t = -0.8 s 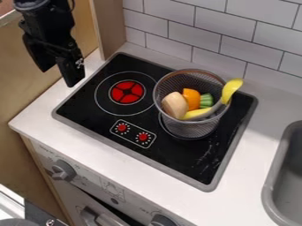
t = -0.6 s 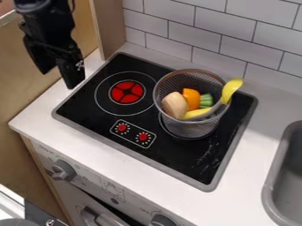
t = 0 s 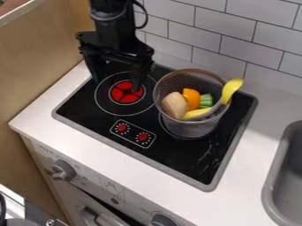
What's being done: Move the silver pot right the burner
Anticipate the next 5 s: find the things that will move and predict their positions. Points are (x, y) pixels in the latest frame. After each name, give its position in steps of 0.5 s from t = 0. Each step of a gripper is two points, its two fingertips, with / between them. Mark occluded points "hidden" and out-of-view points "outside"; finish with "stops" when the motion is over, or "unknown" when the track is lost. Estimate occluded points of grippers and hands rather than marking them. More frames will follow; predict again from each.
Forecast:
silver mesh pot: (192, 103) (192, 103) (192, 103) (192, 103) (192, 104) (192, 104) (192, 104) (189, 103) (178, 97) (154, 85) (138, 78)
beige toy chicken piece: (175, 105) (175, 105) (175, 105) (177, 106) (187, 108) (192, 110) (193, 112) (192, 112) (180, 103) (153, 91) (134, 86)
orange toy carrot: (194, 100) (194, 100) (194, 100) (194, 100) (192, 100) (189, 100) (187, 99) (182, 97) (168, 90) (148, 79) (137, 73)
yellow and gray spoon: (217, 103) (217, 103) (217, 103) (217, 103) (218, 100) (219, 99) (218, 98) (215, 97) (205, 93) (183, 84) (167, 78)
black robot gripper: (97, 82)/(136, 91) (117, 74)/(157, 89) (119, 74)/(158, 90) (123, 76)/(161, 92) (132, 86)/(170, 99) (140, 93)/(170, 102) (148, 97)/(165, 103) (151, 98)/(159, 102) (138, 88)/(147, 92) (118, 75)/(126, 79) (108, 68)/(115, 72)

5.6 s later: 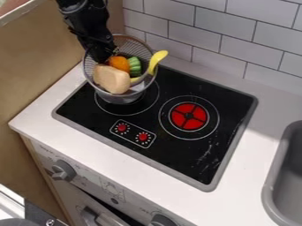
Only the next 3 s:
silver mesh pot: (120, 69) (115, 70) (113, 75) stops
beige toy chicken piece: (112, 79) (107, 81) (104, 79) stops
orange toy carrot: (123, 66) (118, 68) (119, 73) (119, 75) stops
yellow and gray spoon: (147, 71) (142, 74) (137, 72) stops
black robot gripper: (95, 59)/(101, 63) (93, 61)/(98, 65) (85, 59)/(101, 66) (74, 56)/(98, 66) (72, 57)/(102, 68) (72, 59)/(108, 70) (71, 61)/(114, 72)

